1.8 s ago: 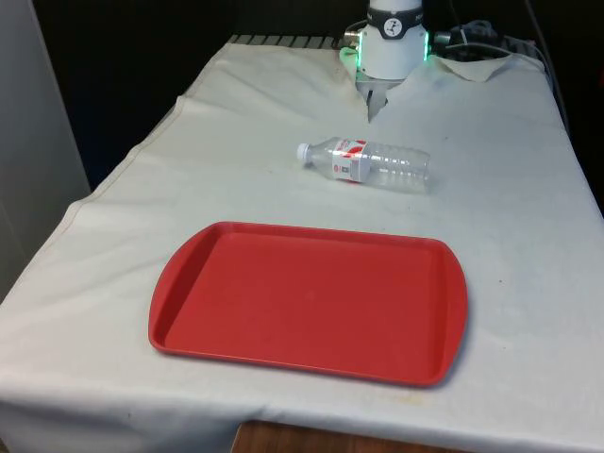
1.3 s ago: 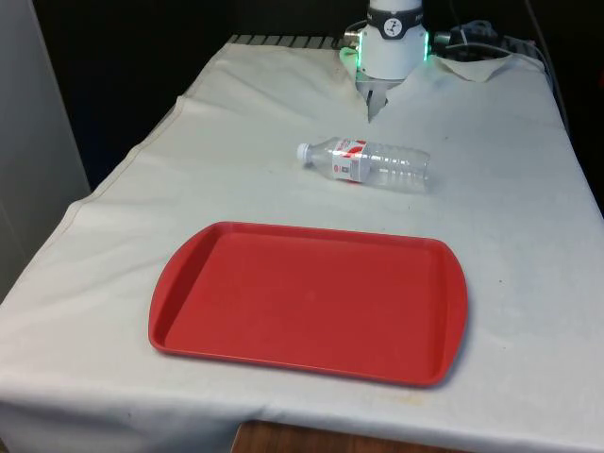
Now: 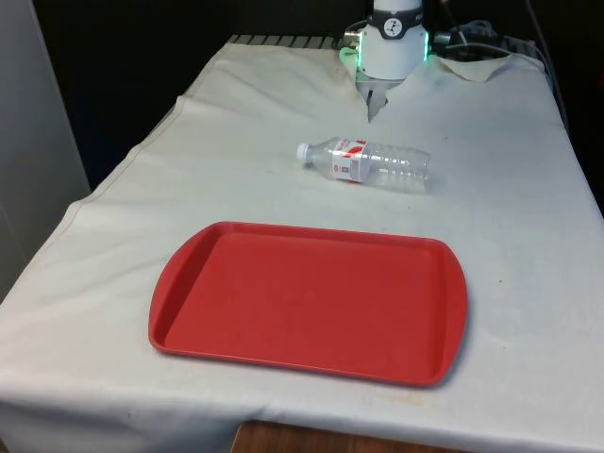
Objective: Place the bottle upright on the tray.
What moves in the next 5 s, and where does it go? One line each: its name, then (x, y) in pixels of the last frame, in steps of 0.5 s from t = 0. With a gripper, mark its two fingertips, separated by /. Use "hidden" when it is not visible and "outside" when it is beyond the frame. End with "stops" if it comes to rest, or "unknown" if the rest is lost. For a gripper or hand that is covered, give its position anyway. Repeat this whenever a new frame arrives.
black two-finger gripper: (370, 6)/(444, 4) (373, 24)/(447, 25) (379, 39)/(445, 44) (383, 52)/(444, 60) (384, 63)/(443, 73) (385, 74)/(441, 84) (386, 82)/(438, 94) (379, 83)/(427, 97) (372, 84)/(415, 100) (371, 86)/(412, 103) (370, 89)/(407, 106)

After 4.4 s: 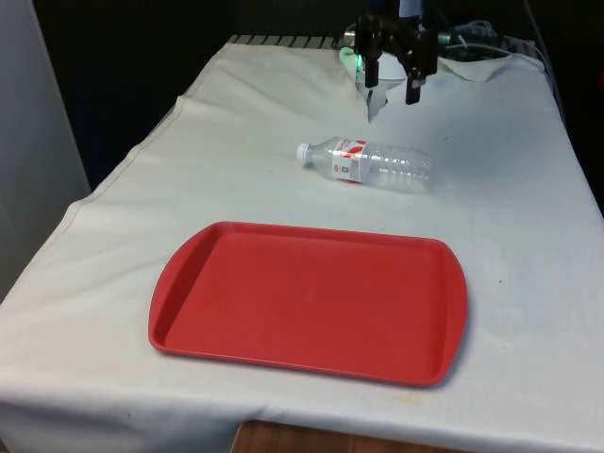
black two-finger gripper: (371, 86)/(412, 102) (370, 88)/(408, 105) (371, 92)/(405, 111) (373, 96)/(403, 116) (376, 98)/(403, 117) (379, 101)/(402, 118) (384, 102)/(403, 119) (390, 103)/(405, 120) (397, 103)/(407, 121) (402, 105)/(409, 123) (407, 107)/(410, 127)

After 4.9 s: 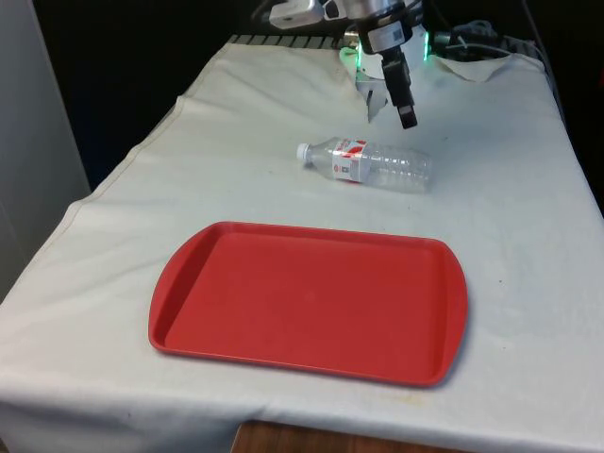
black two-finger gripper: (407, 107)/(411, 126) (409, 109)/(408, 129) (408, 109)/(403, 131) (399, 112)/(390, 135) (393, 112)/(380, 136) (387, 115)/(373, 139) (382, 118)/(366, 141) (376, 123)/(358, 146) (368, 135)/(347, 156) (360, 141)/(337, 163) (355, 142)/(331, 165)

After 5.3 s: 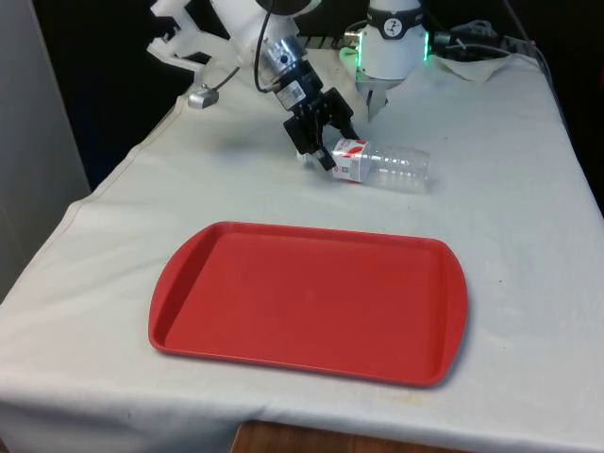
black two-finger gripper: (355, 143)/(329, 168) (352, 145)/(326, 171) (355, 146)/(330, 172) (359, 147)/(334, 173) (362, 148)/(338, 174) (366, 149)/(342, 176) (366, 149)/(342, 176) (366, 150)/(343, 175) (364, 151)/(349, 170) (363, 153)/(355, 165) (362, 154)/(356, 164)

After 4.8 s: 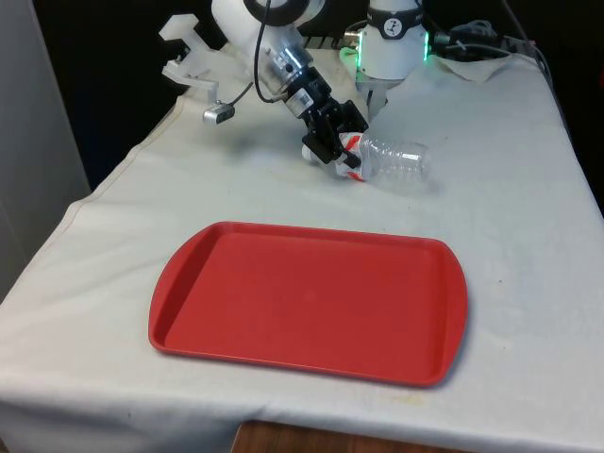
clear plastic bottle with red and white label: (369, 159) (369, 159) (371, 159) (370, 158) (367, 153) (367, 151) (365, 150) (359, 145) (354, 141) (349, 138) (343, 135)
black two-finger gripper: (362, 154)/(356, 164) (362, 154)/(356, 164) (364, 154)/(357, 164) (364, 154)/(358, 164) (362, 149)/(355, 159) (361, 147)/(353, 158) (360, 145)/(352, 156) (354, 139)/(346, 150) (348, 134)/(340, 147) (342, 130)/(334, 143) (337, 127)/(327, 139)

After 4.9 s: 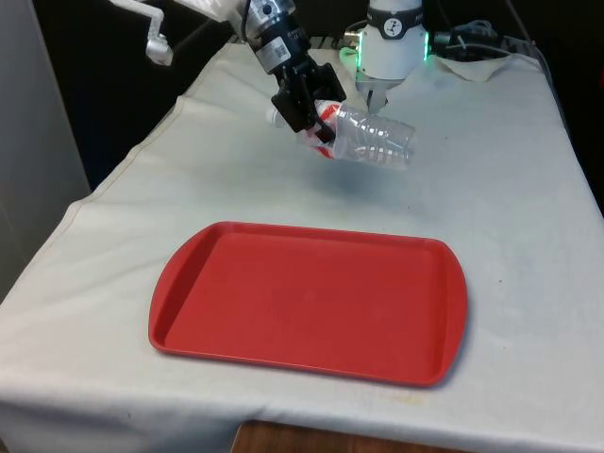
clear plastic bottle with red and white label: (344, 135) (339, 135) (330, 142) (321, 147) (317, 154) (309, 161) (295, 169) (280, 176) (265, 180) (253, 181) (244, 180)
black two-finger gripper: (338, 127)/(328, 140) (332, 126)/(323, 139) (325, 131)/(314, 145) (315, 136)/(305, 150) (312, 142)/(303, 156) (305, 149)/(296, 164) (293, 156)/(283, 171) (278, 162)/(268, 178) (263, 166)/(253, 183) (251, 169)/(242, 186) (242, 170)/(232, 187)

